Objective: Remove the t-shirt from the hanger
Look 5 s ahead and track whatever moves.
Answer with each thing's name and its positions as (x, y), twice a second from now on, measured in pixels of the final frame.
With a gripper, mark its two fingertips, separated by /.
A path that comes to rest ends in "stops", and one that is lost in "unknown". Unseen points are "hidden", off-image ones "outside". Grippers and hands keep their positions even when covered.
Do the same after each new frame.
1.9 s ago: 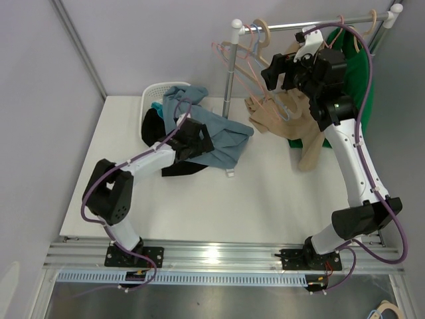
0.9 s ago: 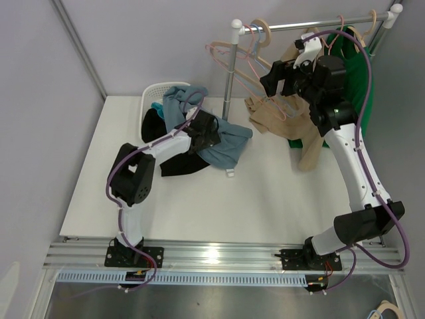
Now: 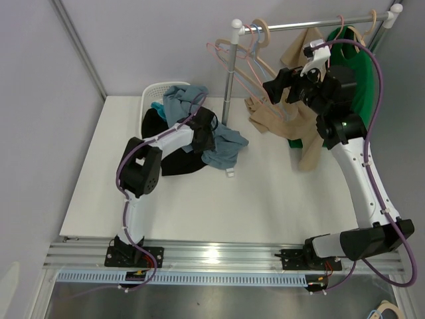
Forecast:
grey-blue t-shirt: (203, 128) (201, 129) (202, 134) (189, 94) (180, 111) (176, 114) stops
turquoise t-shirt: (159, 110) (158, 108) (158, 108) (177, 122) (175, 138) stops
tan t-shirt: (297, 106) (297, 106) (297, 106) (297, 106) (297, 106) (297, 106) (297, 106) (297, 105) (298, 98) (299, 98) (290, 133)
pink wire hanger: (333, 54) (333, 54) (333, 54) (333, 54) (333, 54) (333, 54) (333, 54) (334, 53) (335, 48) (333, 52) (333, 94)
robot's left gripper: (203, 152)/(211, 150) (200, 154)/(204, 153) (199, 153)/(199, 153) (168, 85)/(169, 85) (161, 129)/(176, 124) (152, 110)/(174, 101) (150, 102)/(171, 96) (158, 89)/(177, 86) (165, 90)/(184, 88) (170, 90)/(191, 93) (197, 117)/(217, 132)
robot's right gripper: (265, 84)/(287, 76) (263, 86)/(285, 78) (263, 87)/(285, 79) (262, 87)/(283, 79) (261, 87)/(281, 79) (292, 64)/(317, 58) (312, 56)/(336, 58) (330, 47)/(330, 47) (328, 39)/(328, 39) (328, 44)/(328, 44) (321, 99)/(321, 99)

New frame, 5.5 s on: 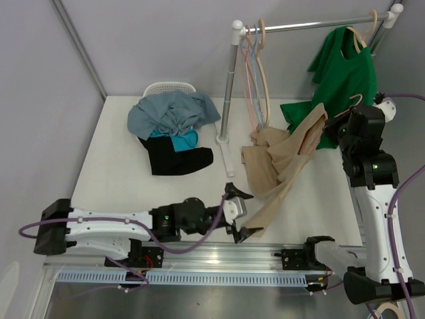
tan t-shirt: (280, 165) (280, 161) (277, 164) (269, 188) (262, 183) (247, 181) (203, 173) (161, 141) (175, 99) (176, 114) (178, 126)
pink wire hanger: (333, 132) (330, 128) (325, 126) (317, 134) (318, 135) (316, 99) (307, 65) (297, 68) (288, 74) (282, 75) (278, 76)
robot's left gripper: (253, 196)/(263, 226) (277, 187)/(288, 207) (275, 221)/(275, 221) (275, 229)/(275, 229) (259, 170)/(259, 170) (230, 162)/(230, 162) (191, 128)/(191, 128) (163, 73)/(163, 73) outside (133, 30)/(133, 30) (178, 96)/(178, 96)
robot's right gripper: (329, 121)/(329, 121) (322, 120)/(322, 120) (322, 114)/(322, 114) (315, 116)/(315, 116) (323, 114)/(323, 114) (310, 75)/(310, 75) (307, 38)/(307, 38) (293, 46)/(293, 46) (286, 55)/(286, 55) (284, 55)/(284, 55) (273, 57)/(273, 57)

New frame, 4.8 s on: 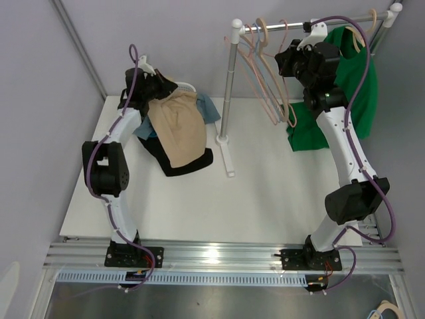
grey-blue t-shirt: (176, 115) (175, 116) (170, 117) stops
tan t-shirt: (177, 126) (178, 127) (171, 126) (167, 125) stops
green t-shirt: (336, 94) (336, 94) (336, 94) (336, 94) (336, 94) (334, 94) (330, 92) (323, 90) (318, 115) (306, 152) (294, 167)
pink wire hanger: (278, 75) (278, 77) (273, 74) (273, 74) (269, 73) (269, 73) (270, 73) (269, 73) (269, 73) (272, 75) (273, 75)
light wooden hanger: (362, 52) (362, 52) (362, 52) (362, 52) (362, 52) (361, 51) (354, 48) (347, 46) (334, 75) (321, 120) (313, 138)
robot's left gripper: (176, 86)/(176, 86) (175, 113)/(175, 113) (152, 110)/(167, 95) (140, 100)/(161, 87) (158, 131)/(179, 126) (161, 140)/(184, 139) (158, 138)/(181, 138) (157, 140)/(179, 141) (158, 141)/(181, 143) (196, 161)/(214, 175) (251, 195)/(259, 227)
robot's right gripper: (277, 57)/(277, 57) (273, 59)/(273, 59) (276, 61)/(285, 61) (353, 42)/(382, 48) (352, 48)/(374, 53) (360, 34)/(373, 37) (362, 30)/(362, 30) (353, 23)/(353, 23) (337, 61)/(337, 61) (329, 105)/(330, 106) (333, 123)/(333, 123)

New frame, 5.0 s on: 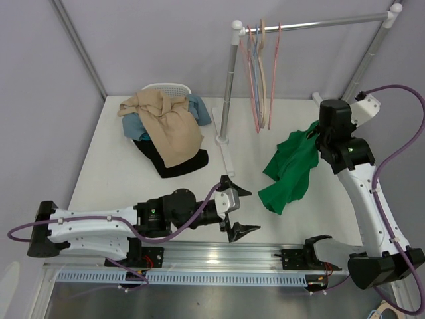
green t-shirt: (293, 167) (292, 166) (287, 183) (282, 195) (282, 192) (281, 181) (279, 187) (253, 177) (210, 156) (181, 124) (172, 114)
pink wire hanger: (274, 75) (272, 75) (277, 76) (278, 75) (280, 74) (283, 74) (283, 74) (282, 75) (281, 75) stops
light wooden hanger: (312, 140) hidden hidden (300, 147) (299, 152) (311, 168) (321, 176) (331, 168) (341, 146) (341, 119) (328, 95)
robot's left gripper: (252, 195)/(260, 226) (270, 189)/(278, 210) (263, 232)/(263, 232) (239, 256)/(239, 256) (256, 252)/(256, 252) (282, 204)/(282, 204) (266, 209)/(266, 209) (204, 150)/(204, 150) (183, 92)/(183, 92) (145, 28)/(145, 28) (130, 14)/(130, 14)
robot's right gripper: (332, 123)/(332, 124) (319, 122)/(319, 123) (321, 120)/(321, 120) (321, 120)/(321, 120) (317, 120)/(317, 120) (328, 135)/(328, 135) (334, 141)/(335, 142) (343, 133)/(343, 133) (354, 110)/(355, 110) (346, 88)/(346, 88) (334, 55)/(334, 55)

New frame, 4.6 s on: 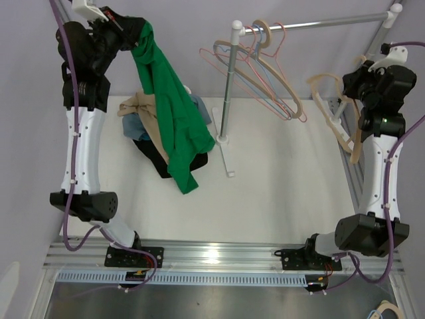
tan t-shirt: (167, 125) (167, 125) (167, 125) (164, 124) (158, 124) stops
green t-shirt: (175, 115) (171, 113) (176, 132) (176, 139) (170, 138) (170, 138) (168, 134) stops
light wooden hanger: (340, 112) (323, 89) (310, 84) (304, 87) (300, 97) (304, 81) (301, 70) (297, 68) (290, 63) (289, 68) (285, 74)
robot's left gripper: (142, 18)/(142, 18) (125, 20)/(125, 20) (144, 65)/(144, 65) (179, 110)/(179, 110) (167, 112)/(167, 112) (166, 115)/(176, 102) (152, 107)/(166, 92) (146, 103)/(164, 92) (143, 108)/(162, 102) (143, 118)/(162, 119) (151, 143)/(168, 148)
robot's right gripper: (346, 76)/(346, 76) (324, 55)/(324, 55) (300, 55)/(300, 55) (287, 45)/(287, 45) (280, 68)/(280, 68) (295, 49)/(295, 49) (291, 34)/(291, 34) (288, 35)/(288, 35) (278, 52)/(302, 48) (330, 74)/(362, 81) (299, 136)/(320, 146)

